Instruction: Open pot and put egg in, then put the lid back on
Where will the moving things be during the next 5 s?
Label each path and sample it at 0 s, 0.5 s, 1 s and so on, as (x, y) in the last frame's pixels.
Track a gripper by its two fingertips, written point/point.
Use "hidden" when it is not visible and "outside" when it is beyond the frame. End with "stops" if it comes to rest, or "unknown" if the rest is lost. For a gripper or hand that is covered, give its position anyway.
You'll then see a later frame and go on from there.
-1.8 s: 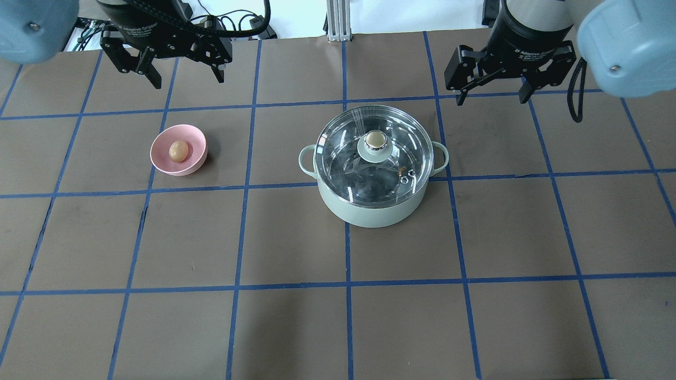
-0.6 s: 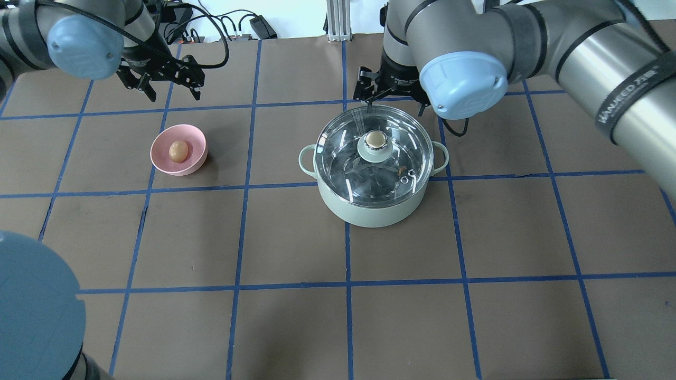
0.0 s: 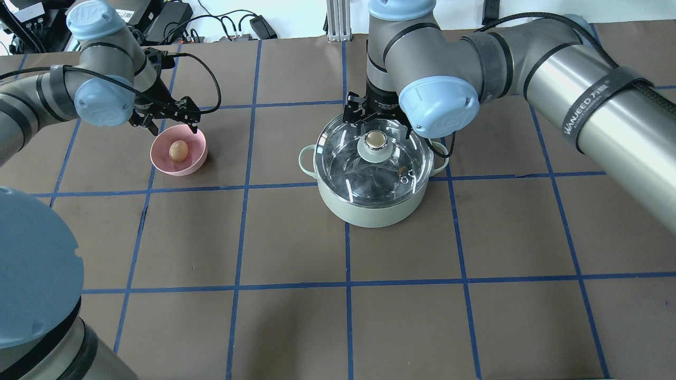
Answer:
brown egg: (179, 151) (179, 151) (179, 151) (179, 151) (179, 151) (179, 152) (179, 151) (179, 150) (179, 148) (171, 143) (163, 138)
glass pot lid: (374, 155) (374, 155) (392, 146) (409, 138) (443, 127) (491, 114) (520, 106) stops
robot's left gripper: (159, 132)/(195, 130) (156, 146)/(192, 142) (160, 152)/(195, 147) (163, 153)/(197, 149) (167, 156)/(200, 152) (172, 158)/(201, 154) (173, 158)/(201, 155) (179, 157)/(196, 156) (178, 156)/(195, 155) (168, 148)/(186, 146) (159, 145)/(179, 143)
robot's right gripper: (363, 133)/(407, 137) (362, 143)/(402, 144) (369, 145)/(393, 146) (376, 133)/(401, 135) (464, 102)/(491, 102) (510, 94)/(537, 91) stops

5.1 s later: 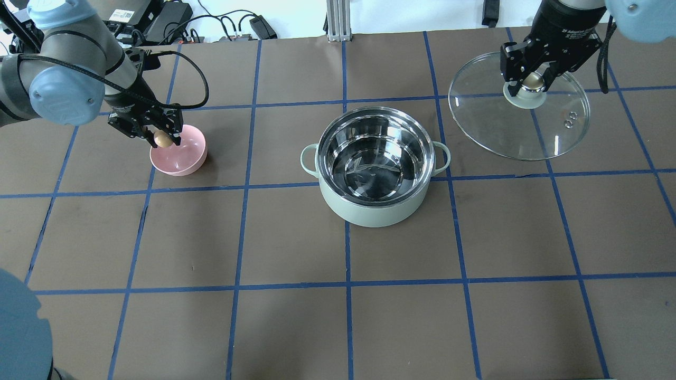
brown egg: (162, 137) (225, 139) (309, 131) (361, 139) (368, 146) (372, 157) (370, 171) stops
glass pot lid: (520, 106) (520, 106) (520, 105) (529, 103) (530, 103) (530, 103) (530, 103) (527, 104) (508, 107) (475, 112) (430, 122)
robot's left gripper: (158, 145)/(178, 143) (217, 150)/(238, 145) (302, 142)/(324, 136) (351, 149)/(371, 142) (361, 154)/(381, 148) (363, 162)/(384, 156) (360, 163)/(390, 153) (354, 146)/(394, 133) (325, 147)/(373, 134) (290, 128)/(345, 122) (174, 101)/(232, 100)
robot's right gripper: (514, 93)/(541, 89) (514, 93)/(541, 89) (514, 93)/(541, 89) (525, 91)/(553, 87) (527, 91)/(554, 88) (526, 91)/(554, 88) (526, 90)/(553, 88) (524, 90)/(552, 89) (502, 93)/(530, 93) (470, 97)/(498, 98) (420, 108)/(446, 110)

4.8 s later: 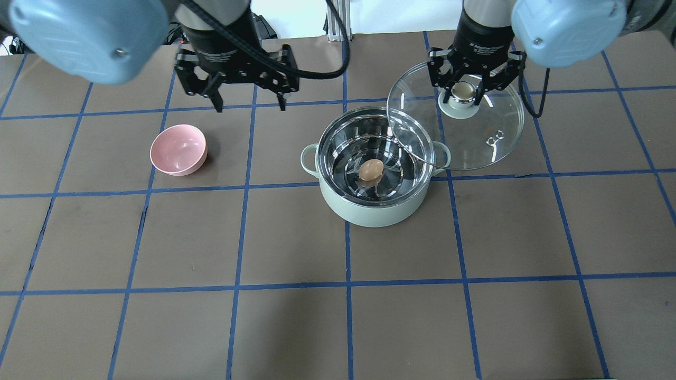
glass pot lid: (455, 115) (403, 130) (377, 141) (377, 145) (378, 148) (376, 151) stops
robot's left gripper: (224, 109)/(281, 106) (149, 97)/(208, 95) (146, 89)/(205, 88) stops
robot's right gripper: (448, 101)/(475, 103) (387, 118)/(412, 121) (369, 125)/(392, 129) (370, 133)/(393, 137) (370, 135)/(393, 139) (369, 139)/(392, 143) (366, 144)/(389, 148) (368, 144)/(390, 148) (365, 143)/(391, 148) (360, 138)/(403, 144) (380, 117)/(427, 121)

